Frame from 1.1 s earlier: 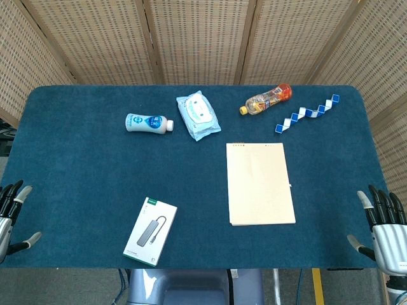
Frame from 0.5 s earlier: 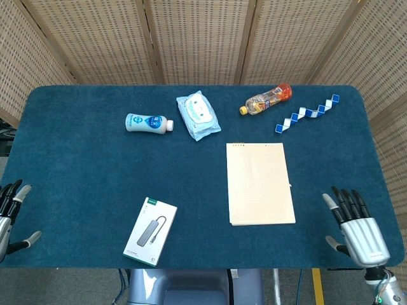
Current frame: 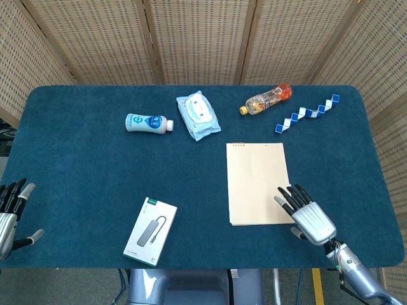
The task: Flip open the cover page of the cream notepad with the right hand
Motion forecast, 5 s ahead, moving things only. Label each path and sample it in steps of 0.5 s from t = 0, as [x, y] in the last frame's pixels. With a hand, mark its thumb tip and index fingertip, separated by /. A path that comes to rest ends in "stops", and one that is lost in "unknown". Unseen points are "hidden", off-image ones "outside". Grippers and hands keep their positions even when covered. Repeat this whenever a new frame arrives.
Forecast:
cream notepad: [259, 184] [259, 184] [259, 184] [259, 183] [257, 179] [252, 171] [251, 169] [250, 166] [251, 169] [253, 182] [256, 200]
right robot hand: [292, 229]/[275, 198] [286, 227]/[270, 200] [282, 226]/[266, 202] [279, 223]/[264, 201] [276, 218]/[262, 197] [272, 207]/[258, 185] [264, 197]/[250, 176] [263, 194]/[256, 182] [265, 194]/[261, 186] [271, 206]/[267, 198] [276, 214]/[272, 205]

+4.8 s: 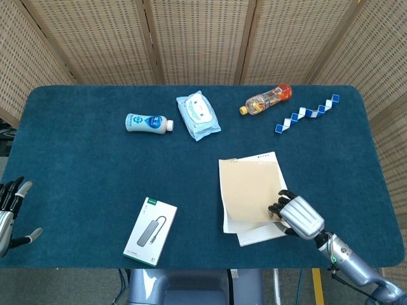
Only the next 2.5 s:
cream notepad: [254, 198] [259, 206] [259, 189] [256, 175] [250, 173] [250, 173]
left robot hand: [42, 229]/[31, 182] [43, 227]/[33, 180] [42, 221]/[32, 175] [39, 214]/[26, 168] [40, 213]/[27, 167] [45, 219]/[34, 172]
right robot hand: [275, 222]/[271, 214] [277, 197]/[273, 187] [279, 142]/[277, 131] [268, 108]/[272, 90] [267, 107]/[274, 67] [293, 153]/[298, 110]

